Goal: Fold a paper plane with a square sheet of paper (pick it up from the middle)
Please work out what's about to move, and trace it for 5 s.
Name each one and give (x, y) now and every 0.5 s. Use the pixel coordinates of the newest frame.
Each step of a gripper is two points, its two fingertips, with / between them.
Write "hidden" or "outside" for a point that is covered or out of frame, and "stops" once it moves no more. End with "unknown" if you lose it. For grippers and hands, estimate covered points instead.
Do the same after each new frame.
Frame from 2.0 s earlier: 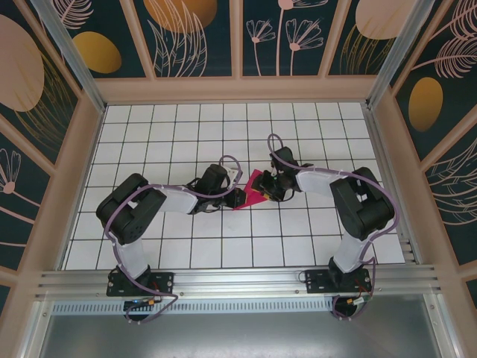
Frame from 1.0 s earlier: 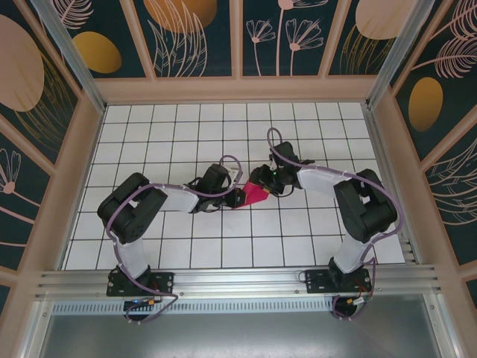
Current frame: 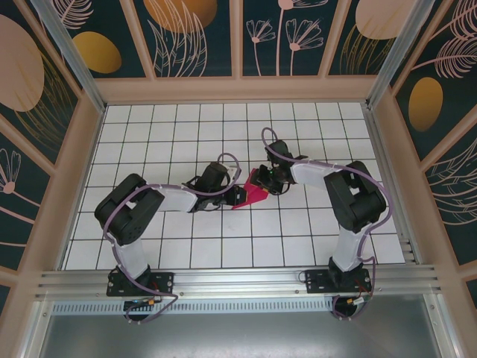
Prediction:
robot's left gripper: (243, 195)/(246, 196) (243, 186)/(246, 186) (245, 192)/(247, 192) (244, 193)/(246, 193) (244, 194)/(246, 194) (244, 194)/(245, 194) (243, 188)/(245, 188) (245, 192)/(247, 192) stops

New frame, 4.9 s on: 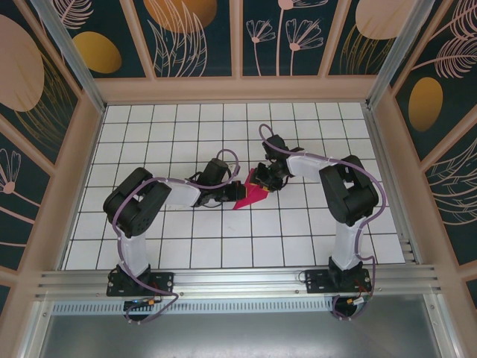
robot's right gripper: (253, 185)/(262, 189) (252, 182)/(261, 186) (253, 177)/(254, 177) (249, 188)/(250, 188) (256, 186)/(257, 187) (257, 184)/(257, 184) (257, 185)/(257, 185) (274, 163)/(274, 163) (258, 178)/(258, 178) (255, 185)/(255, 185) (255, 185)/(255, 185)

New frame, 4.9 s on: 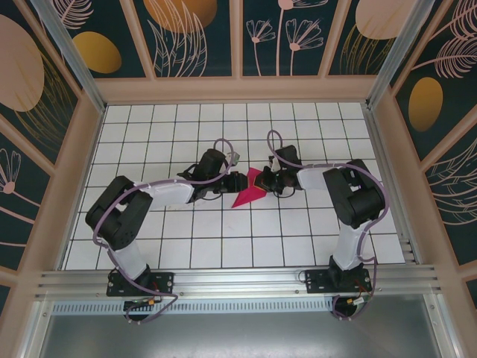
robot's left gripper: (244, 183)/(248, 183) (246, 196)/(250, 196) (241, 200)/(244, 200) (239, 199)/(242, 199) (238, 201)/(240, 201) (235, 203)/(236, 203) (235, 203)/(235, 203) (234, 203)/(234, 203) (233, 204)/(233, 204) (236, 203)/(237, 203) (232, 208)/(232, 208)
robot's right gripper: (255, 185)/(255, 185) (255, 184)/(255, 184) (255, 184)/(255, 184) (254, 184)/(255, 184) (254, 184)/(255, 184) (255, 183)/(255, 183) (243, 178)/(244, 178) (241, 193)/(241, 193) stops

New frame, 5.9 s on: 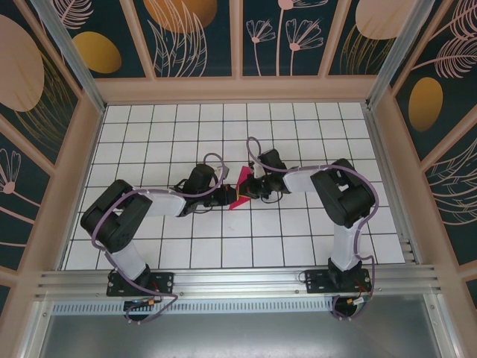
robot's left gripper: (237, 196)/(238, 196) (234, 201)/(235, 201) (234, 196)/(234, 196) (233, 200)/(233, 200) (232, 200)/(233, 200) (232, 201)/(232, 201) (230, 200)/(233, 200) (213, 181)/(228, 178) (199, 181)/(221, 175) (198, 181)/(219, 174) (200, 185)/(220, 178)
robot's right gripper: (239, 193)/(239, 193) (238, 190)/(238, 191) (238, 191)/(238, 191) (237, 192)/(238, 192) (238, 194)/(239, 194) (258, 173)/(258, 174) (266, 162)/(268, 163) (251, 178)/(258, 183) (248, 183)/(253, 188) (244, 179)/(247, 182) (246, 182)/(251, 187)

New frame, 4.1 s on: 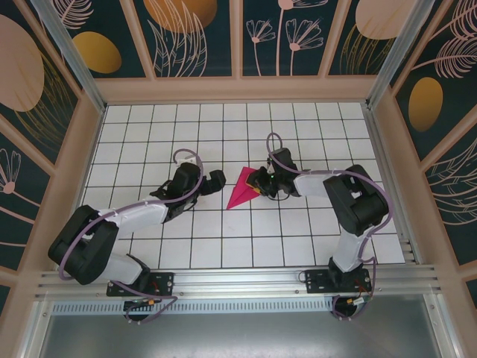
pink folded paper: (247, 186) (247, 186) (247, 186) (246, 186) (245, 186) (244, 184) (242, 175) (239, 154) (236, 155) (232, 157) (220, 157)
robot's left gripper: (198, 181)/(220, 176) (198, 182)/(219, 175) (200, 185)/(220, 178) (201, 186)/(221, 178) (201, 187)/(221, 179) (202, 188)/(222, 180) (206, 185)/(221, 176) (222, 173)/(227, 166) (224, 170)/(226, 164) (223, 164)/(224, 162) (222, 163)/(222, 163)
robot's right gripper: (247, 183)/(252, 186) (244, 179)/(246, 182) (246, 183)/(251, 188) (242, 185)/(246, 190) (237, 186)/(240, 190) (235, 190)/(237, 192) (237, 181)/(237, 181) (234, 164)/(234, 164) (227, 167)/(228, 167) (226, 170)/(226, 170) (232, 167)/(235, 171)

